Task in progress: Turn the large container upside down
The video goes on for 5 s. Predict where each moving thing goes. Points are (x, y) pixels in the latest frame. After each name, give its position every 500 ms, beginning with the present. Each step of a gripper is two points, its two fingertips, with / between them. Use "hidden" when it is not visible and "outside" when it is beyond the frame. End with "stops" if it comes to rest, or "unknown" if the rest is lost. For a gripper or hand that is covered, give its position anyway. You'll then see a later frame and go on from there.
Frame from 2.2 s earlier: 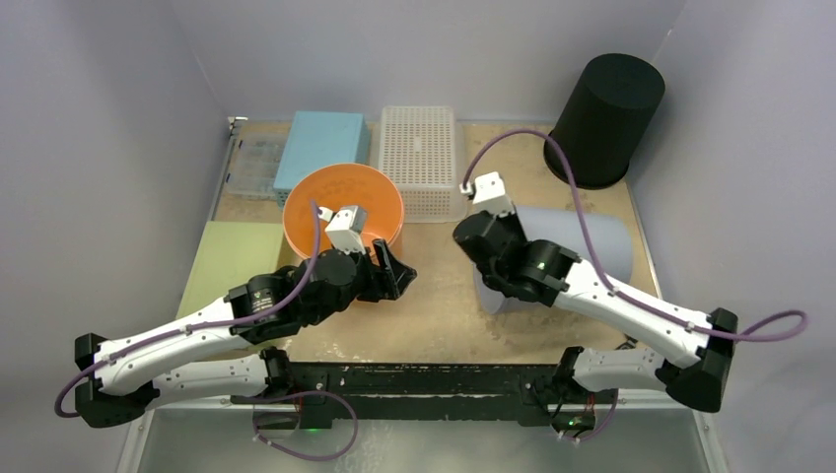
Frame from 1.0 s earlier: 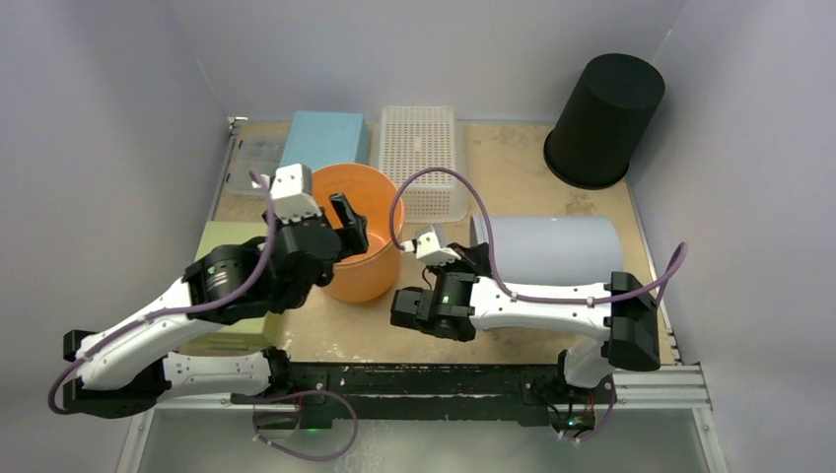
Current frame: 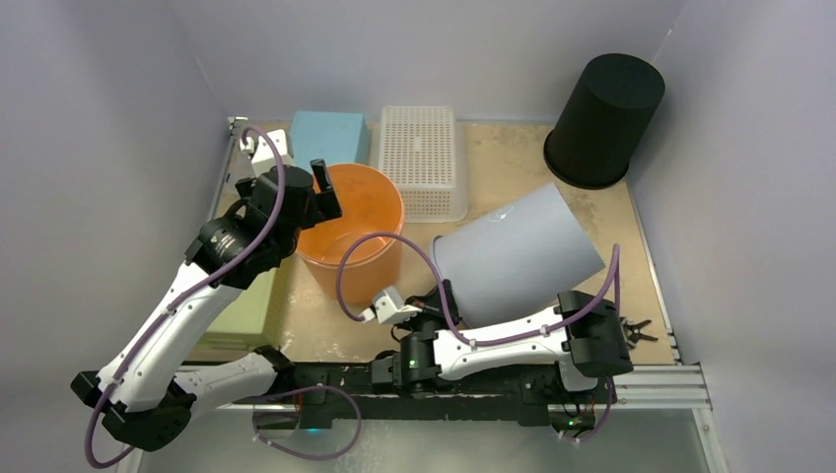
large gray bin: (517, 260) (522, 282) (503, 275) (498, 273) (503, 270) (501, 277) (507, 277) (507, 277) (512, 269) (529, 247) (551, 233)
robot's left gripper: (282, 204)/(329, 193) (280, 210)/(327, 199) (285, 216)/(331, 205) (283, 220)/(328, 209) (282, 222)/(326, 209) (284, 222)/(327, 210) (284, 225)/(328, 213) (284, 227)/(328, 216) stops
robot's right gripper: (443, 281)/(444, 280) (439, 312)/(440, 311) (430, 321)/(431, 320) (430, 309)/(430, 309) (431, 300)/(432, 300) (429, 300)/(430, 299) (408, 316)/(429, 300) (413, 387)/(435, 349) (455, 370)/(484, 338) (458, 294)/(498, 283) (477, 243)/(517, 245)

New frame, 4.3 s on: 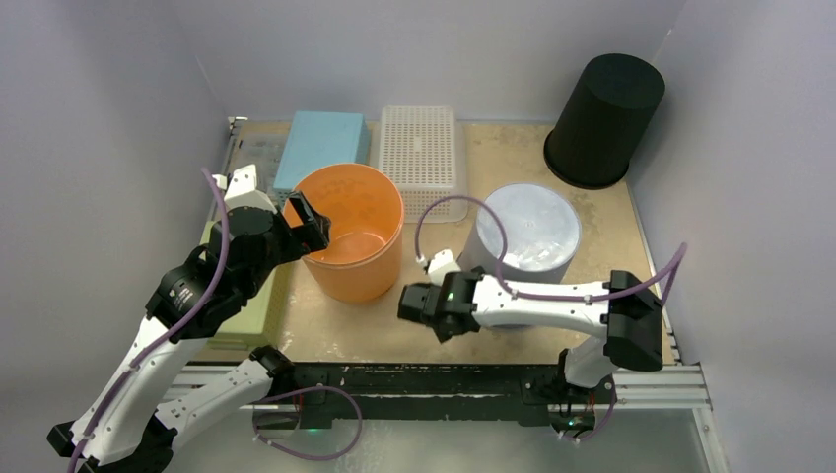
orange bucket: (346, 230) (346, 230) (346, 230) (346, 230) (346, 230) (346, 230) (346, 230) (346, 230) (346, 230) (368, 236) (393, 246)
large gray bin: (521, 252) (544, 237) (566, 223) (587, 216) (608, 212) (620, 213) stops
robot's left gripper: (285, 230)/(328, 219) (287, 231)/(329, 220) (287, 237)/(329, 226) (282, 249)/(325, 240) (282, 255)/(324, 246) (282, 260)/(324, 252) (279, 264)/(322, 255) (283, 263)/(322, 252) (281, 248)/(315, 233) (303, 249)/(317, 243) (338, 247)/(344, 245)
robot's right gripper: (455, 324)/(492, 305) (473, 256)/(514, 256) (472, 236)/(511, 239) (494, 222)/(532, 228) (515, 212)/(552, 221) (526, 208)/(563, 219) (527, 208)/(564, 219) (486, 206)/(520, 209) (465, 211)/(491, 207) (452, 223)/(475, 216) (438, 222)/(458, 219)

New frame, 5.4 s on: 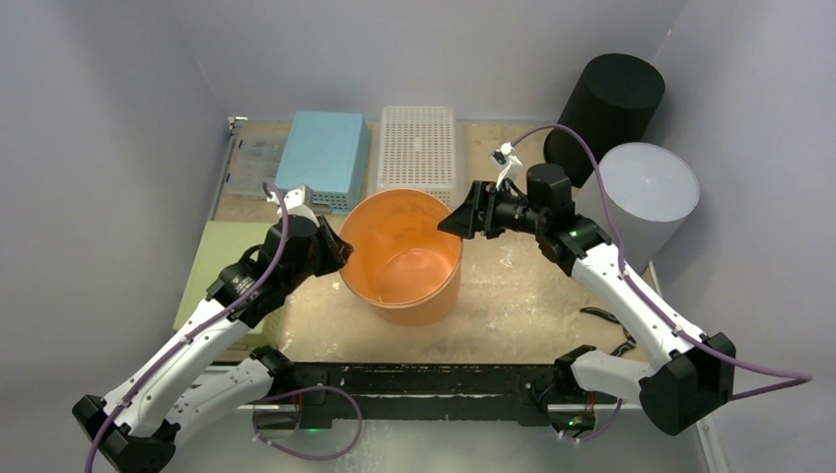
orange bucket: (404, 256) (397, 256) (397, 256) (397, 256) (397, 256) (397, 256) (395, 256) (395, 255) (394, 254) (401, 250) (426, 246)
robot's right gripper: (440, 224)/(458, 222) (442, 226)/(462, 225) (442, 236)/(461, 238) (445, 240)/(464, 239) (454, 226)/(470, 219) (450, 242)/(463, 240) (440, 251)/(450, 249) (439, 245)/(447, 244) (437, 240)/(442, 240) (442, 236)/(447, 236) (461, 228)/(466, 228)

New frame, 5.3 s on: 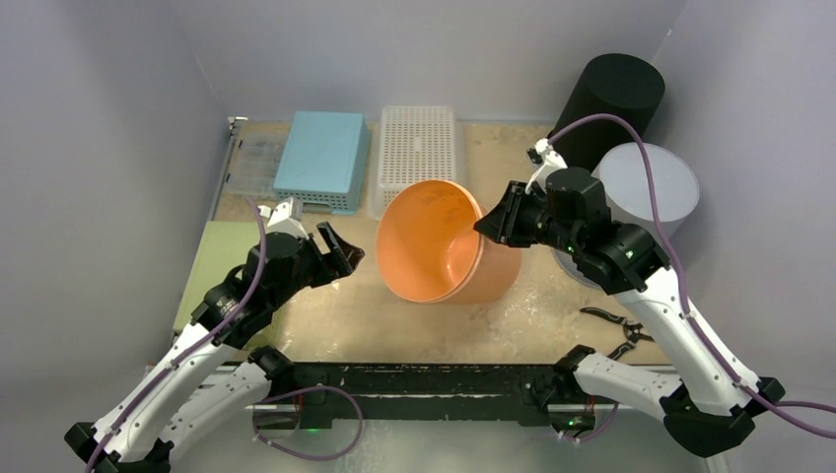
orange bucket: (448, 244) (465, 247) (460, 256) (460, 262) (454, 264) (441, 294) (429, 344) (432, 340) (442, 302) (451, 265) (458, 250)
robot's left gripper: (333, 260)/(361, 251) (329, 263)/(360, 254) (329, 263)/(360, 253) (330, 269)/(361, 259) (340, 273)/(368, 263) (351, 273)/(376, 265) (339, 255)/(366, 248) (328, 261)/(359, 253) (325, 253)/(357, 246) (359, 230)/(392, 231) (399, 201)/(432, 209)
robot's right gripper: (478, 223)/(484, 224) (482, 217)/(489, 217) (454, 223)/(461, 222) (432, 256)/(432, 256) (426, 268)/(427, 267) (420, 255)/(437, 253) (420, 271)/(430, 270) (400, 429)/(396, 410) (397, 416)/(405, 389) (456, 263)/(497, 256) (494, 214)/(536, 223)

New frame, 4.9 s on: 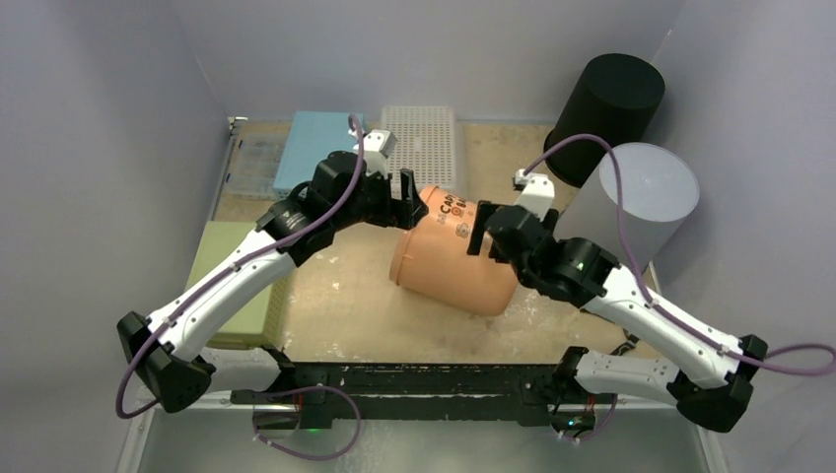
robot's left gripper: (393, 201)/(426, 208) (411, 205)/(431, 211) (418, 213)/(425, 216) (421, 241)/(427, 243) (411, 251)/(418, 251) (410, 257)/(416, 257) (408, 262)/(413, 262) (411, 277)/(416, 278) (418, 292)/(423, 292) (426, 310)/(430, 310) (437, 303)/(440, 303)
robot's right gripper: (476, 231)/(520, 235) (492, 214)/(529, 223) (495, 213)/(528, 225) (499, 220)/(528, 238) (518, 234)/(551, 253) (497, 232)/(528, 246) (486, 232)/(517, 239) (492, 225)/(522, 226) (486, 218)/(513, 211) (478, 220)/(503, 212) (469, 236)/(489, 225)

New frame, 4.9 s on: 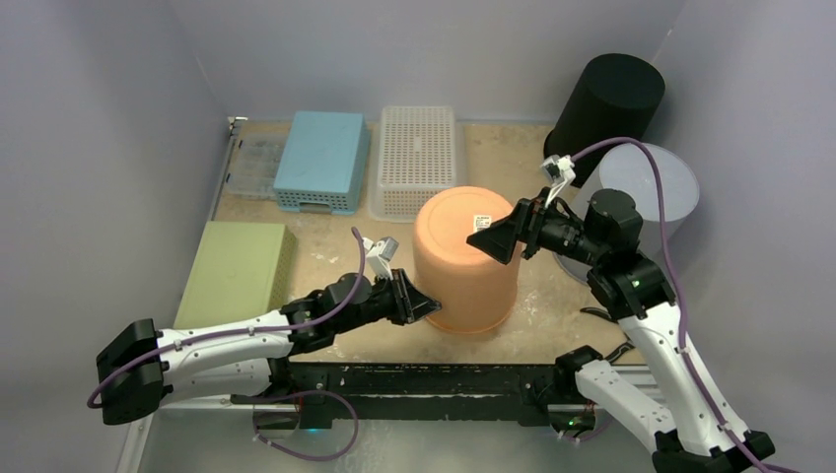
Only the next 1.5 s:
orange bucket: (466, 260) (449, 259) stops
robot's left gripper: (437, 303)/(440, 303) (431, 303)/(437, 303) (405, 291)/(424, 291) (358, 256)/(399, 250)
robot's right gripper: (470, 236)/(490, 224) (468, 242)/(489, 231) (436, 261)/(463, 244) (448, 214)/(490, 205)

